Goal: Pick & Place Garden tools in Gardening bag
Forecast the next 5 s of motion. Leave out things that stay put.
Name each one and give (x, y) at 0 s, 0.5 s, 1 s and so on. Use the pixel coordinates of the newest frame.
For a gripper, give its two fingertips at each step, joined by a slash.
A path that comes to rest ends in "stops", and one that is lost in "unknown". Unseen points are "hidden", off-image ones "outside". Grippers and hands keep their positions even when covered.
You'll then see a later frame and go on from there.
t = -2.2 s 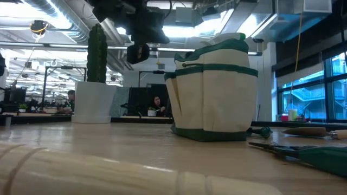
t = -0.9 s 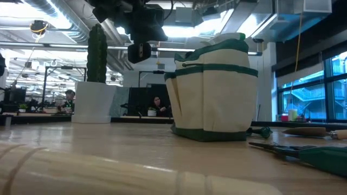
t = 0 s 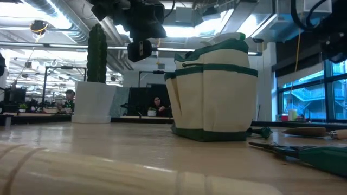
wooden-handled metal trowel: (323, 133) (323, 133) (323, 133) (324, 133) (329, 132) (319, 67) hidden hidden hidden hidden hidden
robot's left gripper: (164, 34)/(164, 34) (164, 33)/(164, 33) (164, 33)/(164, 32) (164, 33)/(164, 32) (164, 32)/(164, 32) (164, 32)/(164, 32) (172, 24)/(172, 23) outside outside outside outside

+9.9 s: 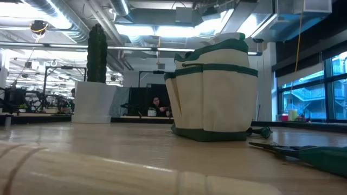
wooden-handled metal trowel: hidden hidden hidden hidden hidden hidden (175, 13) (195, 9) (193, 10) (182, 16) (184, 25)
robot's left gripper: outside outside outside outside outside outside (175, 9)/(180, 6) outside outside (178, 10)/(184, 6) (185, 21)/(191, 18)

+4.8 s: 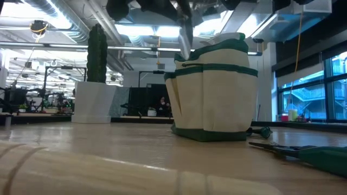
wooden-handled metal trowel: (184, 22) (185, 30) (188, 25) hidden hidden hidden (197, 3) (202, 4) (205, 5) stops
robot's left gripper: (182, 20)/(188, 17) (183, 28)/(190, 25) (186, 31)/(192, 28) outside outside outside outside outside outside stops

